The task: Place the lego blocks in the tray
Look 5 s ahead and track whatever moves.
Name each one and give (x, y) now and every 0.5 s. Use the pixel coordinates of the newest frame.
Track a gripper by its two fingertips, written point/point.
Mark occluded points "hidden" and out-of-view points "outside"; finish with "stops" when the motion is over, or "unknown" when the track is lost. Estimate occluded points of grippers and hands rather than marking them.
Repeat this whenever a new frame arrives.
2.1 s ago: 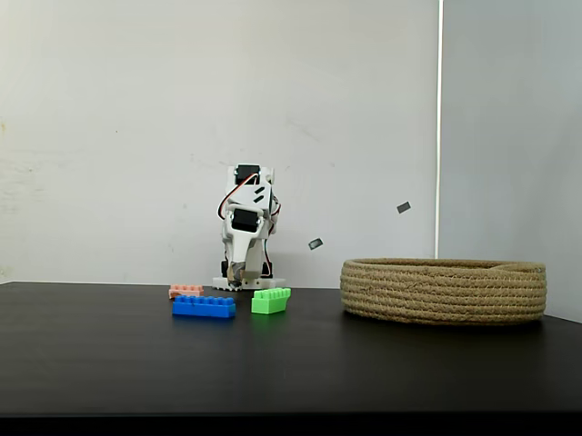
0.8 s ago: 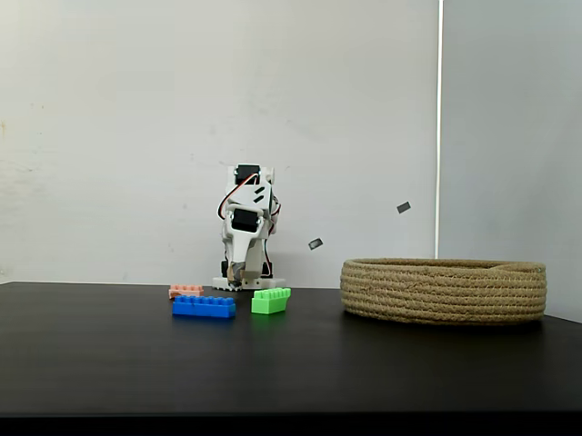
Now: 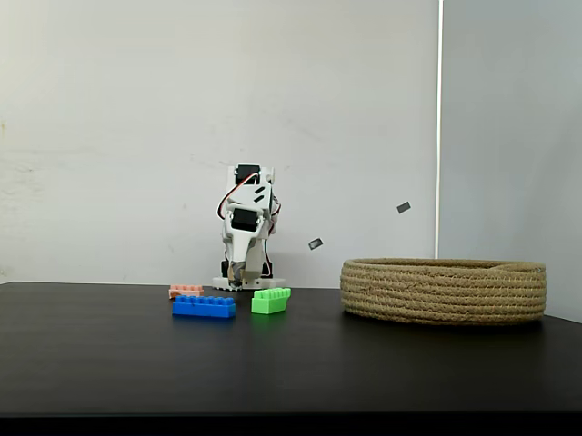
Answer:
pink lego block: (185, 292) (185, 292) (185, 292) (185, 292) (195, 264) (234, 229) (345, 204) (409, 215) hidden hidden hidden
gripper: (237, 278)/(237, 278) (218, 268)/(216, 261) (191, 282)/(176, 265) (190, 301)/(177, 290) (192, 299)/(187, 295) (236, 224)/(233, 217) (345, 212)/(347, 203) (413, 238)/(418, 228) (400, 240)/(407, 203) (301, 239)/(286, 218) (248, 260)/(270, 243)

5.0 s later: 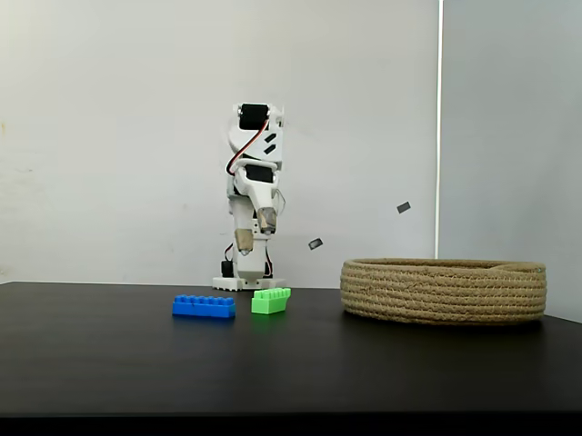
green lego block: (270, 301) (270, 301) (268, 300) (258, 298) (253, 285) (289, 233) (365, 222) hidden hidden hidden hidden
gripper: (250, 256)/(269, 237) (244, 285)/(282, 285) (250, 303)/(285, 311) (247, 318)/(268, 325) (247, 315)/(253, 317) (286, 239)/(286, 237) (377, 238)/(378, 234) (386, 251)/(384, 237) (267, 250)/(239, 238) (213, 261)/(171, 246) (207, 277)/(164, 262)

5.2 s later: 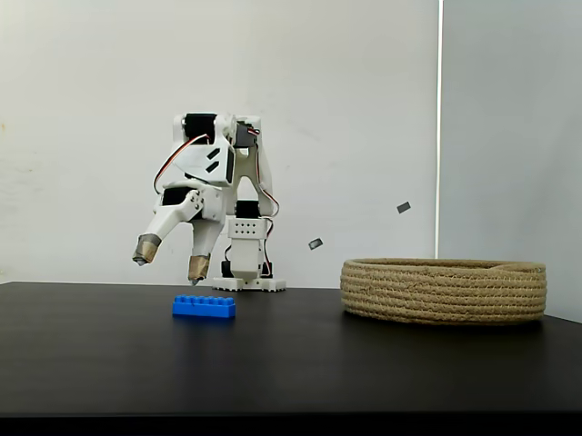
blue lego block: (204, 306) (207, 307) (209, 308) (242, 278) (283, 241) (331, 245) (374, 270) hidden hidden hidden hidden
gripper: (201, 294)/(148, 282) (190, 321)/(135, 313) (209, 327)/(182, 323) (210, 333)/(201, 331) (242, 260)/(234, 259) (357, 253)/(354, 250) (351, 258)/(332, 248) (289, 249)/(288, 249) (253, 266)/(253, 266) (245, 270)/(245, 270) (245, 270)/(245, 270)

